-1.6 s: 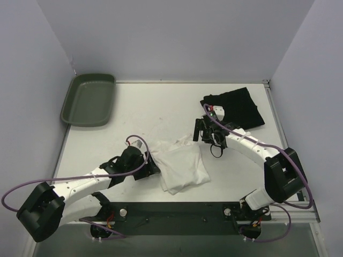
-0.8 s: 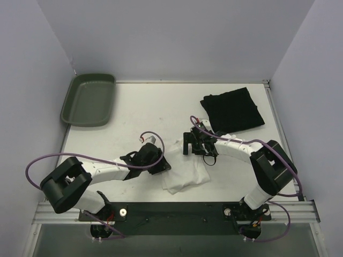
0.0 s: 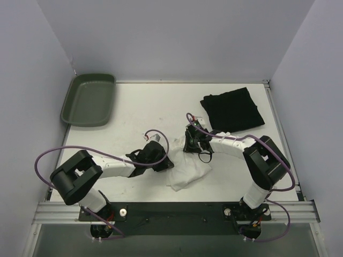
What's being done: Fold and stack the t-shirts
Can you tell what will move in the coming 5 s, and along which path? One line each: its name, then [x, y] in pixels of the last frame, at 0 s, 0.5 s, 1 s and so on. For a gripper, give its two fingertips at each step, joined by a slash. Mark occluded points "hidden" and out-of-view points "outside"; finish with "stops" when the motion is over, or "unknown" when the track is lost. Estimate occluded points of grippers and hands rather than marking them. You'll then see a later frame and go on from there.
white t-shirt: [186, 164] [202, 146] [220, 126] [227, 105] [230, 108] [237, 112] [239, 112] [241, 107] [241, 108] [240, 108] [238, 108]
robot's left gripper: [171, 166]/[173, 165] [184, 151]/[186, 150] [205, 126]/[206, 125] [215, 101]/[216, 100] [216, 104]/[217, 104] [226, 115]/[227, 114] [226, 112]/[228, 111] [228, 107]/[230, 105] [215, 130]/[221, 127] [208, 129]/[214, 126] [185, 135]/[191, 132]
robot's right gripper: [185, 150]/[187, 151] [200, 138]/[203, 138] [224, 110]/[227, 111] [231, 88]/[234, 89] [239, 89]/[241, 90] [243, 99]/[246, 101] [245, 98]/[247, 99] [252, 96]/[254, 97] [248, 92]/[260, 102] [250, 104]/[264, 116] [242, 105]/[258, 113]

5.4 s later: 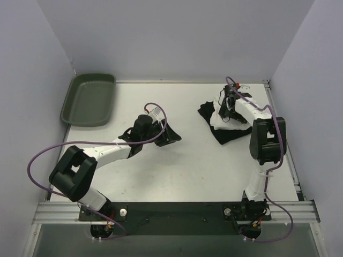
white t-shirt: [232, 114] [212, 124] [192, 134] [188, 136] stops
black t-shirt: [229, 118] [211, 128] [192, 139] [188, 141] stops
robot's left gripper: [175, 141]/[181, 138] [169, 145]/[174, 143] [165, 148]/[171, 145] [164, 141]/[170, 139] [163, 148]/[170, 146] [166, 153]/[174, 151] [164, 157]/[173, 155] [168, 148]/[177, 147] [168, 150]/[177, 149] stops
robot's right gripper: [226, 117]/[243, 123] [208, 129]/[224, 136] [182, 138]/[199, 147] [187, 124]/[208, 129] [212, 122]/[229, 127] [202, 124]/[218, 129] [200, 126]/[215, 130] [200, 128]/[215, 132] [200, 128]/[215, 132] [206, 130]/[209, 130] [206, 130]/[207, 131]

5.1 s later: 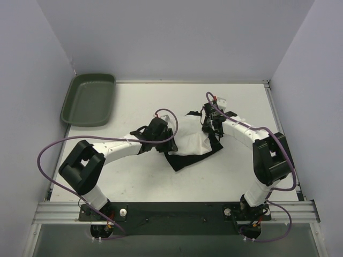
white t-shirt: [189, 136] [191, 135] [194, 131] [195, 135] [193, 137] stops
robot's left gripper: [172, 150]/[177, 149] [177, 149]/[177, 149] [185, 142]/[185, 142] [196, 155]/[196, 155] [185, 151]/[201, 152] [169, 133]/[185, 133] [164, 140]/[180, 140] [163, 138]/[178, 138] [165, 140]/[177, 139] [171, 137]/[171, 137] [172, 131]/[172, 131]
robot's right gripper: [206, 130]/[207, 131] [206, 128]/[207, 128] [203, 112]/[204, 112] [202, 119]/[204, 119] [199, 116]/[217, 119] [199, 119]/[217, 122] [198, 129]/[217, 131] [203, 135]/[221, 137] [203, 136]/[221, 139] [204, 139]/[222, 142] [204, 139]/[222, 141]

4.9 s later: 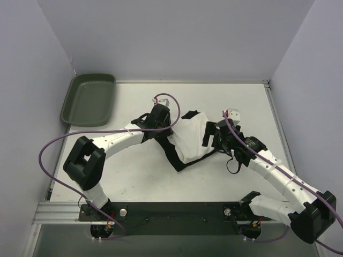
robot's left gripper: [172, 132]/[172, 132] [169, 120]/[169, 120] [161, 129]/[171, 127] [162, 136]/[169, 135] [165, 135]/[171, 134] [170, 133]/[170, 133] [171, 129]/[171, 129] [161, 129]/[171, 126] [161, 129]/[171, 126] [164, 129]/[174, 126] [166, 128]/[175, 126]

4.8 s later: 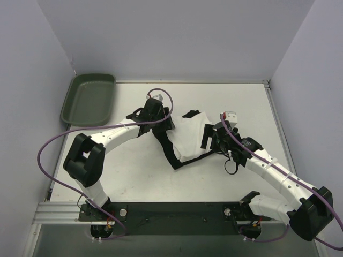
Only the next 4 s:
robot's left gripper: [165, 129]/[175, 127] [167, 128]/[174, 126] [170, 128]/[170, 128] [170, 112]/[170, 112] [157, 124]/[166, 122] [168, 121]/[182, 119] [186, 140]/[197, 138] [191, 141]/[201, 140] [185, 152]/[194, 152]
robot's right gripper: [203, 142]/[220, 144] [202, 142]/[220, 145] [202, 143]/[220, 145] [202, 143]/[220, 145] [202, 143]/[220, 145] [198, 125]/[215, 129] [189, 117]/[200, 125] [186, 105]/[195, 113] [186, 115]/[194, 123]

